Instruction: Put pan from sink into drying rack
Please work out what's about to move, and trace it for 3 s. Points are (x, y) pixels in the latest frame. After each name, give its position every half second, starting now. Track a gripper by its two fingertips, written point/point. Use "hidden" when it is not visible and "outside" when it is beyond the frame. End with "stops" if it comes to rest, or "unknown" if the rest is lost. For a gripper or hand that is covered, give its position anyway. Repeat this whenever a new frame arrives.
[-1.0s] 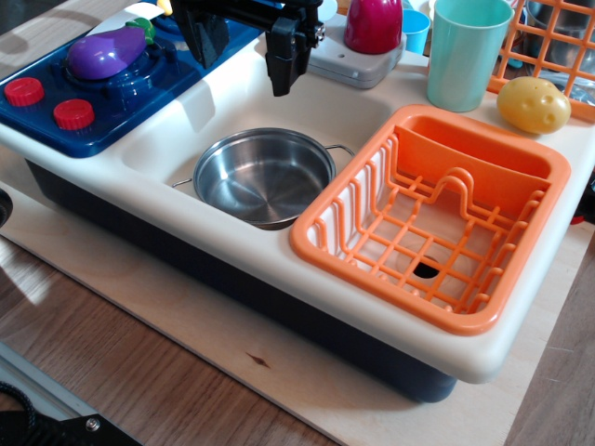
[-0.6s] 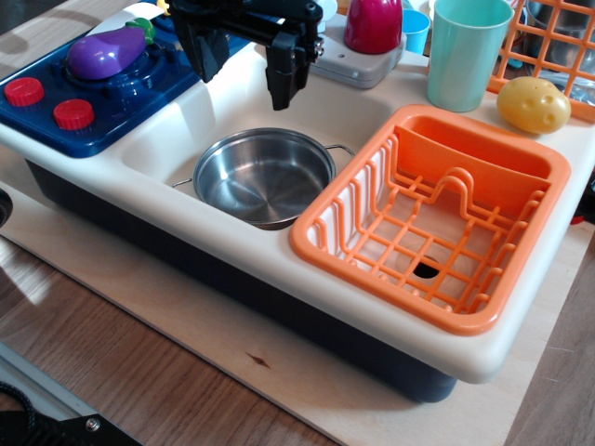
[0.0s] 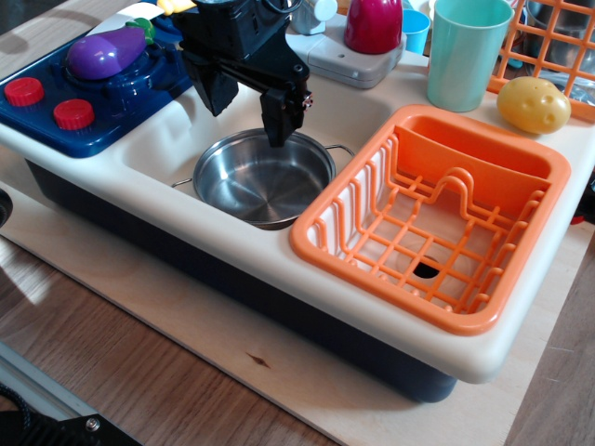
small steel pan: (264, 180) (264, 180) (264, 180) (269, 185) (271, 183) (284, 152) (283, 105)
black robot gripper: (217, 115)/(276, 146) (213, 135)/(267, 167) (221, 146)/(273, 174) (234, 153)/(258, 165) (233, 149)/(250, 158) (235, 107)/(249, 113) (233, 51)/(245, 57)

